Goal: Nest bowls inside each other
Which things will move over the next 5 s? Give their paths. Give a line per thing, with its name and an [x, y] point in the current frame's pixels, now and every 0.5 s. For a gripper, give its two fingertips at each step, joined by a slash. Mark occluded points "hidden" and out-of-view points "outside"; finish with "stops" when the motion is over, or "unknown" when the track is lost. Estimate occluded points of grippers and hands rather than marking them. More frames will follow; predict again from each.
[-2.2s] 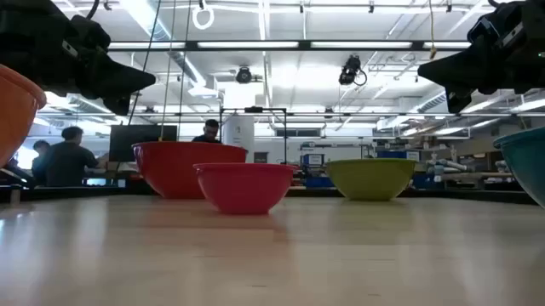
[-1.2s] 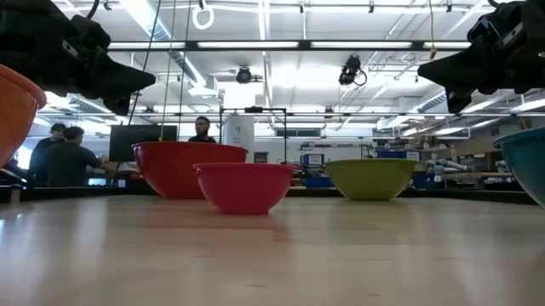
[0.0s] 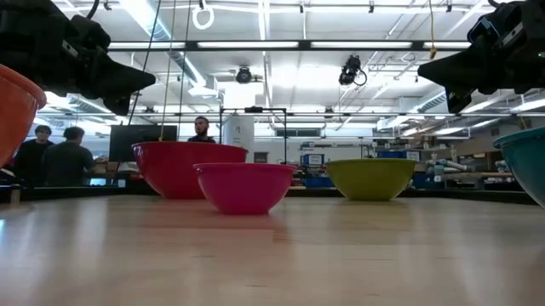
robot's left gripper: [154, 79]/[154, 79] [158, 84]/[158, 84] [160, 78]/[160, 77] [159, 51]/[159, 50] [162, 65]/[161, 61] [169, 112]/[175, 101] [173, 95]/[181, 87] [181, 89]/[183, 76] [177, 89]/[178, 72] [156, 63]/[154, 40] [48, 40]/[34, 0]
robot's right gripper: [419, 72]/[417, 74] [419, 72]/[417, 74] [411, 97]/[411, 98] [409, 72]/[409, 74] [411, 93]/[411, 95] [370, 90]/[372, 93] [349, 107]/[363, 113] [321, 126]/[335, 134] [307, 116]/[322, 126] [281, 79]/[296, 97] [268, 35]/[286, 63]

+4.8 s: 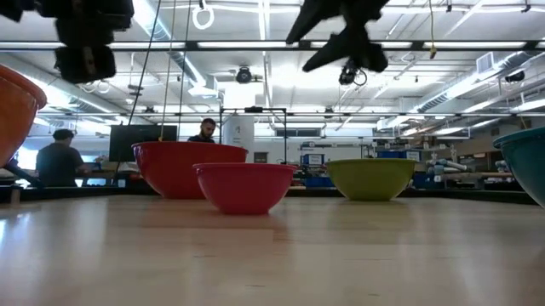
orange bowl: [15, 116] [15, 116] [21, 128] [26, 140] [41, 91] [142, 78] [197, 118] [193, 149] hidden hidden hidden
small pink bowl: [244, 187] [244, 187] [253, 187] [261, 187] [272, 187] stops
robot's left gripper: [125, 27]/outside outside outside outside [21, 41]/[0, 5] outside [144, 31]/[148, 26] [156, 52]/[162, 48] [176, 83]/[180, 79] [204, 96]/[207, 92] [218, 107]/[221, 105]
robot's right gripper: [289, 47]/[304, 72] [167, 47]/[190, 87] [47, 87]/[85, 124] [29, 138]/[70, 164] [70, 130]/[75, 133] [201, 70]/[202, 71] [246, 119]/[247, 120] [229, 143]/[233, 145] [263, 121]/[274, 125] [342, 128]/[352, 128] [400, 155]/[412, 154]

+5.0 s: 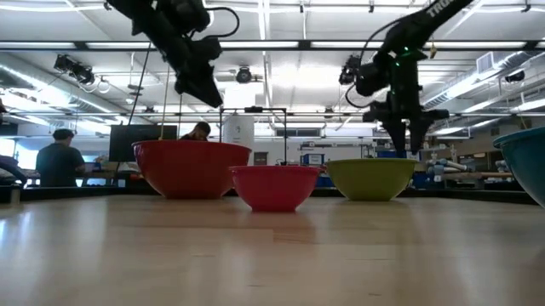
green bowl: [370, 178] [354, 178] [333, 169] [305, 146] [277, 123] hidden hidden hidden hidden hidden hidden
robot's left gripper: [218, 107]/[221, 105] [227, 123]/[231, 119] [238, 112]/[244, 107] [251, 96]/[259, 90] [248, 104]/[252, 103] [225, 95]/[225, 95] [173, 150]/[174, 150] [164, 156]/[171, 155] [172, 128]/[185, 125] [214, 85]/[222, 78] [227, 82]/[234, 73]
robot's right gripper: [400, 155]/[412, 154] [398, 178]/[409, 179] [345, 150]/[346, 150] [321, 124]/[322, 124] [306, 111]/[309, 113] [297, 80]/[304, 86] [309, 94]/[316, 100] [317, 115]/[325, 122] [357, 145]/[369, 152] [369, 121]/[384, 130] [446, 103]/[460, 116]

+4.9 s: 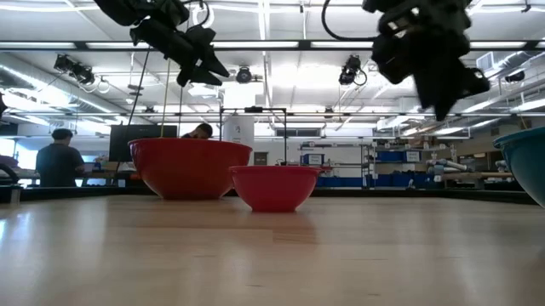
teal bowl: [528, 163] [528, 163] [528, 163] [528, 163] [520, 166] [381, 126] [304, 93] [284, 83] [263, 90] hidden hidden
robot's left gripper: [222, 83]/[229, 75] [250, 69]/[258, 54] [246, 57]/[257, 35] [215, 61]/[230, 39] [203, 66]/[221, 43] [206, 57]/[220, 42] [250, 73]/[259, 66] [261, 76]/[270, 71] [252, 88]/[252, 88] [202, 137]/[202, 137] [182, 160]/[185, 160]
robot's right gripper: [424, 107]/[438, 119] [468, 101]/[475, 116] [478, 109]/[483, 125] outside outside/[543, 188] [388, 120]/[388, 121] [324, 92]/[325, 92] [304, 83]/[305, 83] [293, 79]/[297, 80] [290, 81]/[302, 90] [300, 96]/[312, 105]

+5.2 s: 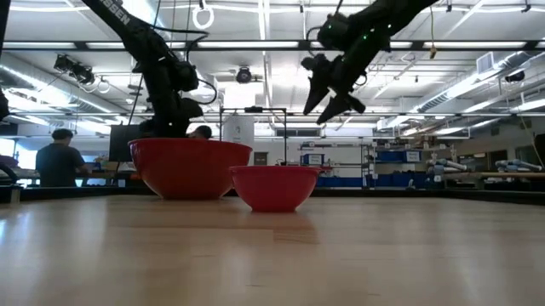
small pink bowl: [274, 187] [274, 187] [274, 187] [274, 181] [273, 175] [270, 131] [270, 110] [269, 90] [251, 99] [223, 125] [204, 148]
robot's left gripper: [176, 155]/[183, 154] [169, 163]/[178, 162] [201, 113]/[210, 108] [212, 94]/[222, 86] [191, 94]/[202, 88] [208, 88]/[220, 80] [234, 84]/[248, 75] [248, 97]/[258, 92] [244, 106]/[244, 106] [198, 133]/[198, 133] [187, 168]/[190, 168]
robot's right gripper: [304, 112]/[316, 121] [297, 128]/[309, 142] [296, 122]/[307, 136] [291, 177]/[303, 185] [286, 178]/[288, 179] [284, 134]/[285, 134] [288, 97]/[290, 98] [284, 90]/[285, 90] [277, 86]/[283, 89] [302, 88]/[312, 91] [312, 99]/[322, 104]

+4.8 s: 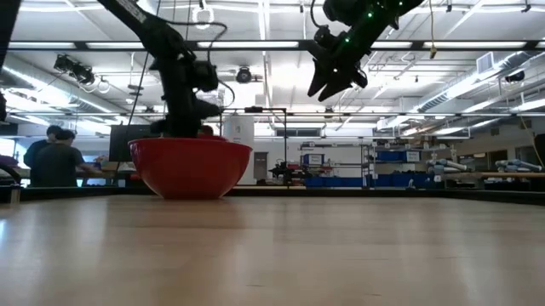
robot's left gripper: [191, 155]/[192, 155] [179, 166]/[187, 166] [170, 148]/[180, 150] [219, 102]/[226, 97] [249, 42]/[250, 34] [233, 33]/[232, 28] [200, 61]/[200, 61] [186, 56]/[186, 56] [167, 49]/[167, 49] [167, 53]/[167, 53] [168, 56]/[168, 55]
robot's right gripper: [308, 95]/[318, 99] [321, 104]/[330, 109] [332, 61]/[340, 69] [331, 3]/[335, 16] outside [365, 9]/[365, 10] [400, 29]/[400, 29] [424, 24]/[424, 24] [417, 48]/[417, 48] [433, 42]/[433, 42] [422, 48]/[422, 49]

